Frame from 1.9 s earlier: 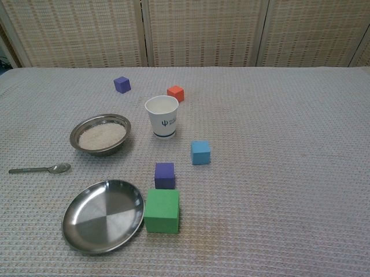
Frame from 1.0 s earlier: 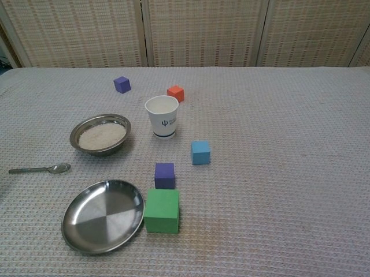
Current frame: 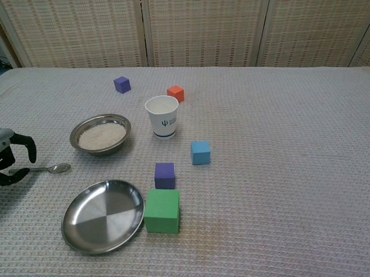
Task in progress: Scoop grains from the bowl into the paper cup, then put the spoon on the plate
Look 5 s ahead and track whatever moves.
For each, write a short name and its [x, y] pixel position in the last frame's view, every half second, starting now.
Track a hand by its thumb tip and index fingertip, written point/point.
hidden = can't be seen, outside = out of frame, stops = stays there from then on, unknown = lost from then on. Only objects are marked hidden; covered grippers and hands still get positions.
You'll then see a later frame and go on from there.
metal spoon: [42, 169] [42, 169] [42, 169] [40, 169] [35, 151] [42, 126] [68, 119] [79, 123] [82, 126] stops
five-fingered robot hand: [28, 170]/[33, 162] [31, 171]/[36, 165] [27, 173]/[29, 168] [26, 173]/[28, 168] [18, 153]/[20, 149] [25, 127]/[26, 121] [51, 117]/[53, 111] [63, 119]/[66, 113] [66, 121]/[71, 117] [71, 126]/[74, 120] [69, 123]/[71, 119]

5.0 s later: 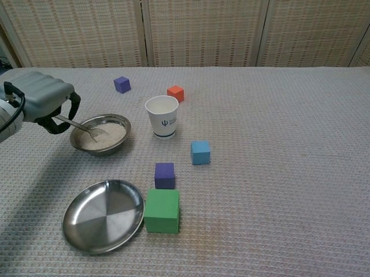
metal spoon: [83, 128] [83, 125] [95, 105] [119, 95] [136, 96] [138, 93] [140, 92] [139, 84] [135, 76] [105, 157] [102, 194]
five-fingered robot hand: [69, 123]/[71, 119] [66, 122]/[68, 118] [76, 102]/[77, 99] [100, 92]/[100, 89] [118, 92]/[118, 88] [122, 88]/[123, 83] [125, 86]/[127, 80] [124, 78]/[126, 72] [116, 71]/[117, 65] [85, 152]/[88, 146] [85, 187]/[94, 174]

